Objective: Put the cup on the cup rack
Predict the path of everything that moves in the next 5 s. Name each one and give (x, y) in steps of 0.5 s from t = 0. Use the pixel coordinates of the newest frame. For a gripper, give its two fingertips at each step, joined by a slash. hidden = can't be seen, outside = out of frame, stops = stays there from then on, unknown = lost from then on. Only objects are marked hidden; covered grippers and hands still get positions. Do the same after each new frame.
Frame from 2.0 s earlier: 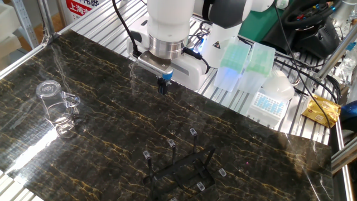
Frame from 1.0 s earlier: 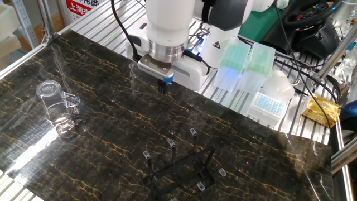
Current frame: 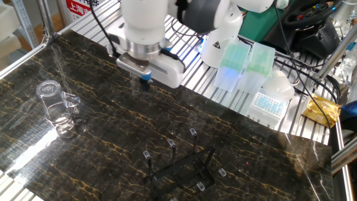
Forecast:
gripper: (145, 89)/(145, 89) (134, 89)/(134, 89) (126, 94)/(126, 94) (124, 95)/(124, 95) (123, 94)/(123, 94) (124, 95)/(124, 95) (124, 95)/(124, 95) (122, 95)/(122, 95) (114, 94)/(114, 94) (106, 94)/(106, 94) (93, 98)/(93, 98)

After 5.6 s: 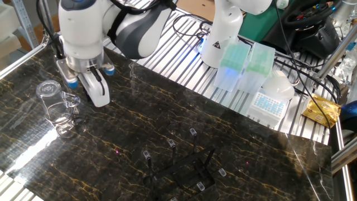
gripper: (90, 100)/(90, 100) (91, 99)/(91, 99) (87, 98)/(87, 98) (80, 96)/(80, 96) (78, 96)/(78, 96) (77, 98)/(77, 98) (79, 98)/(79, 98) (77, 97)/(77, 97) (73, 91)/(73, 91) stops

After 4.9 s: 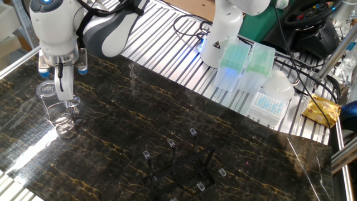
gripper: (73, 91)/(73, 91) (73, 91)/(73, 91) (73, 91)/(73, 91) (71, 83)/(70, 103) (69, 87)/(69, 107) stops

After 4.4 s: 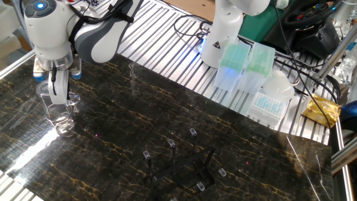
clear glass mug: (56, 102) (56, 102) (56, 102) (60, 97) (64, 93) (74, 90) (79, 89) (79, 88) (80, 89) (85, 92) (99, 96)
gripper: (69, 87)/(68, 107) (69, 87)/(68, 107) (70, 95)/(70, 98) (73, 91)/(73, 94) (76, 86)/(76, 89) (87, 80)/(88, 82) (91, 79)/(93, 82) (91, 78)/(92, 81) (90, 78)/(92, 80) (94, 79)/(96, 81) (106, 82)/(109, 85)

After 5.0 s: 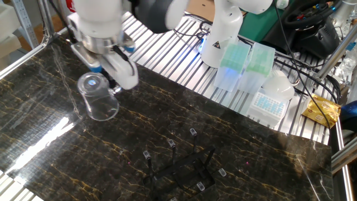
clear glass mug: (99, 96) (114, 100) (130, 102) (135, 104) (140, 107) (153, 116) (160, 121) (164, 123) (165, 127) (169, 132) (172, 139)
gripper: (108, 82)/(110, 85) (124, 86)/(127, 89) (141, 89)/(144, 92) (142, 89)/(146, 92) (145, 91)/(149, 93) (158, 99)/(162, 101) (167, 106)/(171, 108) (171, 107)/(174, 110) (171, 112)/(175, 114) (176, 117)/(180, 119) (179, 124)/(182, 126)

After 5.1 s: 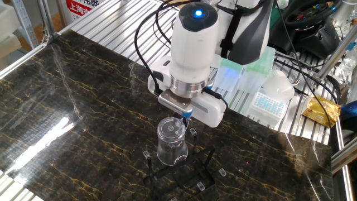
clear glass mug: (172, 141) (168, 142) (169, 144) (169, 146) (169, 149) stops
gripper: (179, 125)/(182, 127) (174, 127)/(178, 129) (175, 129)/(178, 131) (176, 131)/(180, 133) (175, 135)/(179, 137) stops

